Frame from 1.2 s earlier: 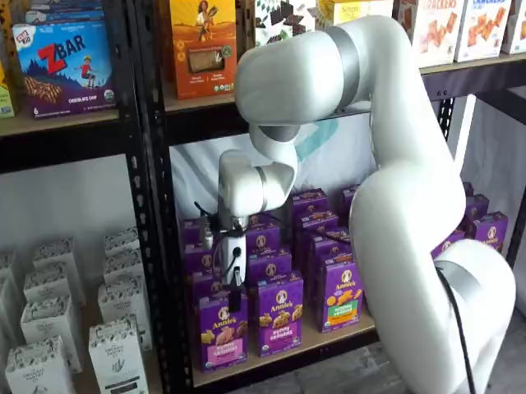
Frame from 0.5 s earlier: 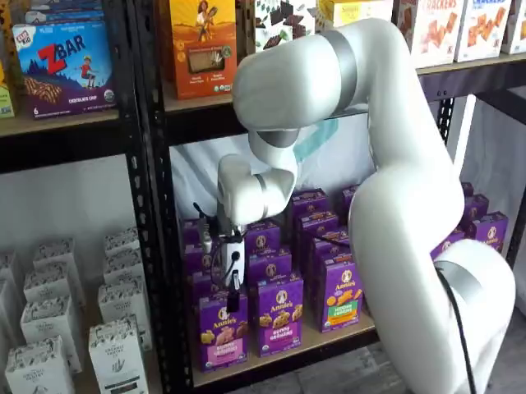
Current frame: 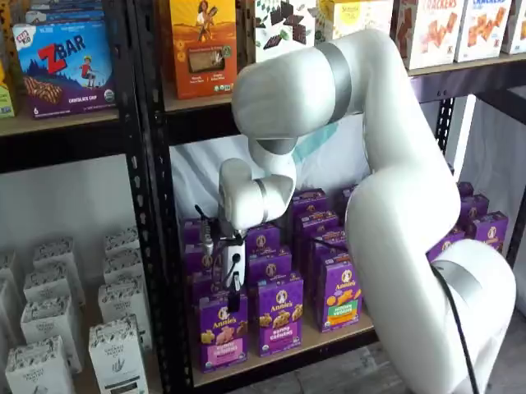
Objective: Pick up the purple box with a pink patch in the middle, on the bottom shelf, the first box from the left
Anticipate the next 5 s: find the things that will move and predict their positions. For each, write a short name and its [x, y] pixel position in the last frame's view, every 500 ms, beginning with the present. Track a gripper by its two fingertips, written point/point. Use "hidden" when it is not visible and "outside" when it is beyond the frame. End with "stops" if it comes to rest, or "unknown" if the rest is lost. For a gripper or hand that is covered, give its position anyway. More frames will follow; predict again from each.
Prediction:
white gripper with black fingers: [233, 312]/[228, 292] [233, 315]/[228, 295] [235, 319]/[229, 299] [237, 322]/[231, 301] [237, 324]/[231, 304] [235, 327]/[229, 306] [233, 326]/[229, 309] [231, 326]/[228, 314] stops

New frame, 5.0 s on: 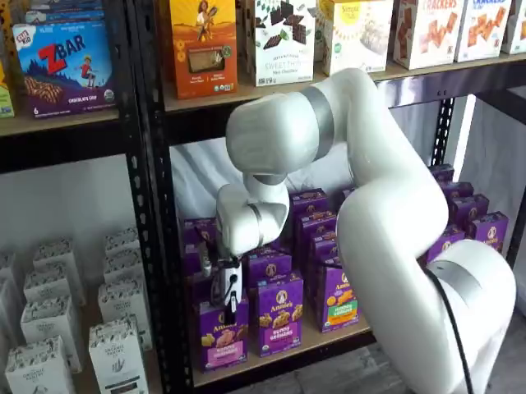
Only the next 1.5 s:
purple box with pink patch: [223, 333] [224, 335] [230, 337] [238, 341]
white gripper with black fingers: [230, 325]/[228, 317] [232, 323]/[230, 315] [236, 324]/[235, 316] [244, 325]/[242, 317]

